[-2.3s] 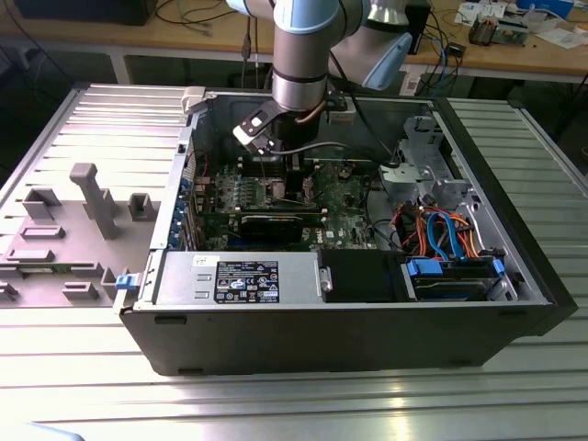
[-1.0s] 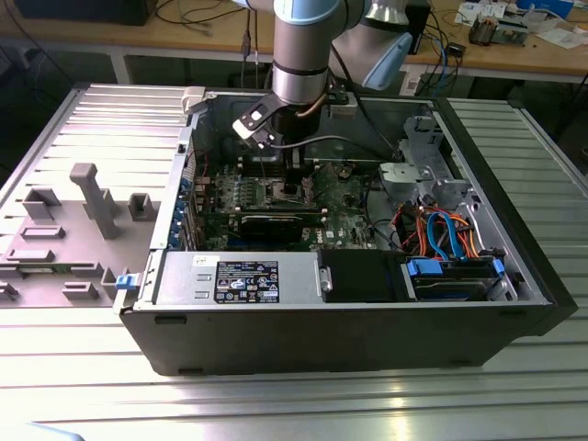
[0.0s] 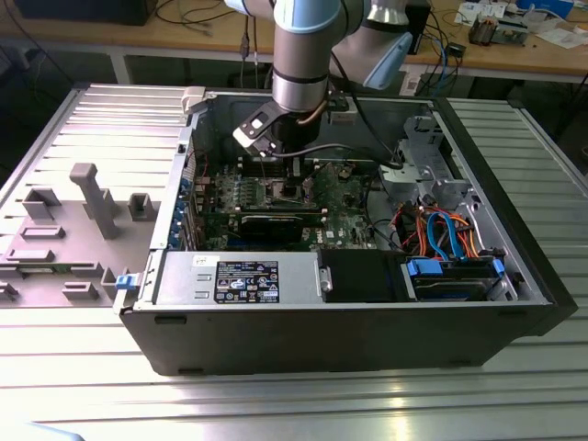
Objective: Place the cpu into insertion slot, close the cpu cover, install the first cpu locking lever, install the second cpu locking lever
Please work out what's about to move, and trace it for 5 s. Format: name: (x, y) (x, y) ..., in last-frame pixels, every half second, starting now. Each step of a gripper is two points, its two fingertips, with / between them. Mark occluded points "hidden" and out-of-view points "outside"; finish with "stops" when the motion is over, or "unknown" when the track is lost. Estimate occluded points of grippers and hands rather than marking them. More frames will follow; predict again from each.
gripper: (289, 193)/(289, 193) (289, 194)/(289, 194) (289, 191)/(289, 191) (290, 186)/(290, 186) (290, 185)/(290, 185) (290, 184)/(290, 183) (290, 183)/(290, 183) stops

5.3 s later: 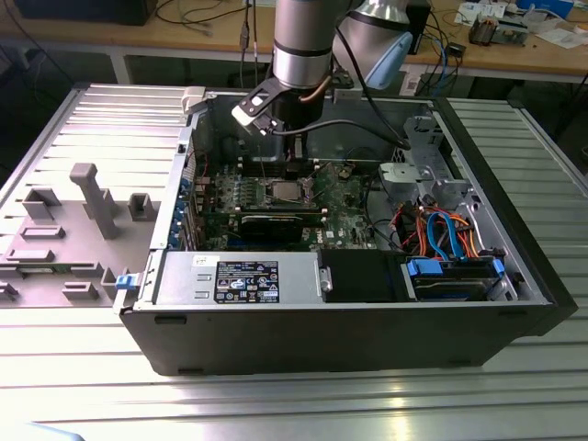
gripper: (290, 179)/(290, 178) (290, 178)/(290, 178) (290, 178)/(290, 178) (290, 177)/(290, 177) (291, 175)/(290, 175) (291, 172)/(291, 172) (291, 169)/(291, 168) (292, 162)/(292, 161) (308, 162)/(308, 162) (314, 163)/(314, 162) (322, 163)/(322, 163)

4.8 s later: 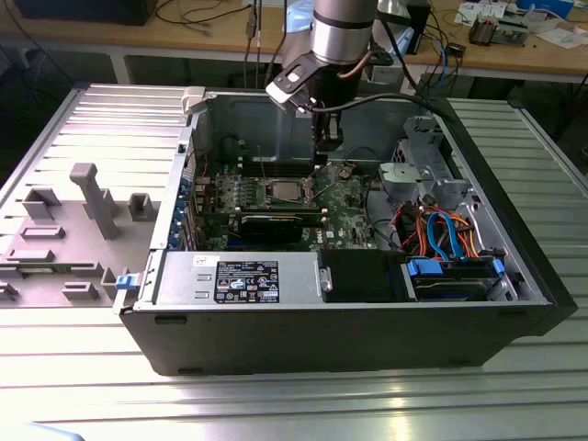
gripper: (319, 163)/(319, 162) (327, 163)/(327, 163) (330, 163)/(330, 163) (333, 164)/(332, 164) (337, 165)/(337, 164) (339, 165)/(339, 165) (341, 166)/(341, 166) (344, 167)/(344, 167) (345, 167)/(345, 167) stops

